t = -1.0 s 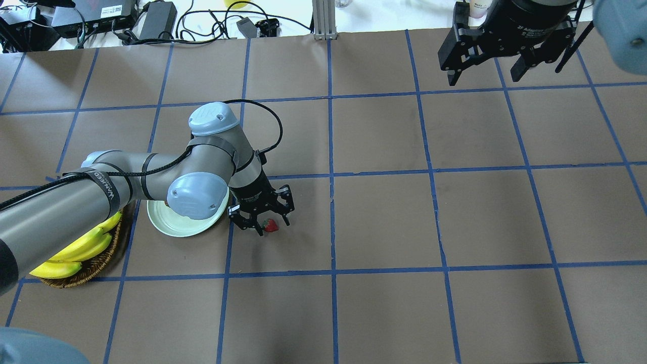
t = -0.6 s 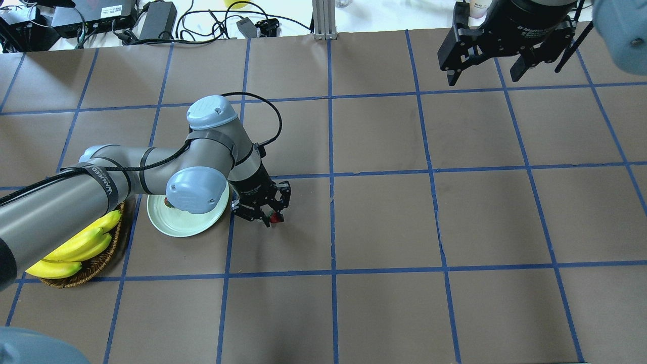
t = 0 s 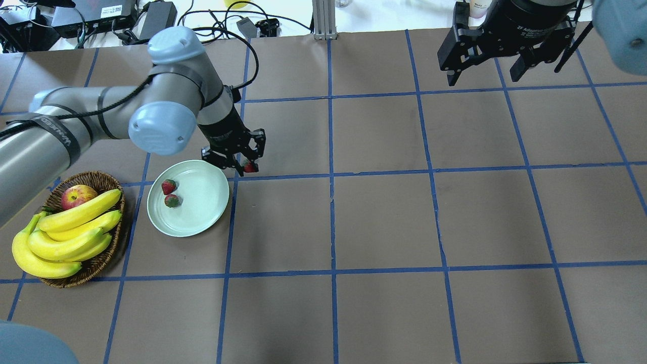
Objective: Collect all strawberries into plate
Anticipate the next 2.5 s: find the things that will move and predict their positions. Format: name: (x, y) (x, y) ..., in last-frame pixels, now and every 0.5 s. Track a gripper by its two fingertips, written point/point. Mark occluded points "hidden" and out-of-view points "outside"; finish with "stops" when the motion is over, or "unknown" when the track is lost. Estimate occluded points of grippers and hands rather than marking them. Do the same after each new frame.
red strawberry: (250, 167) (203, 165) (202, 175) (207, 174) stops
robot's left gripper: (243, 174)/(255, 170) (183, 172)/(196, 170) (161, 165)/(194, 160) (134, 124)/(176, 116) (107, 100)/(158, 93) (125, 99)/(179, 96)

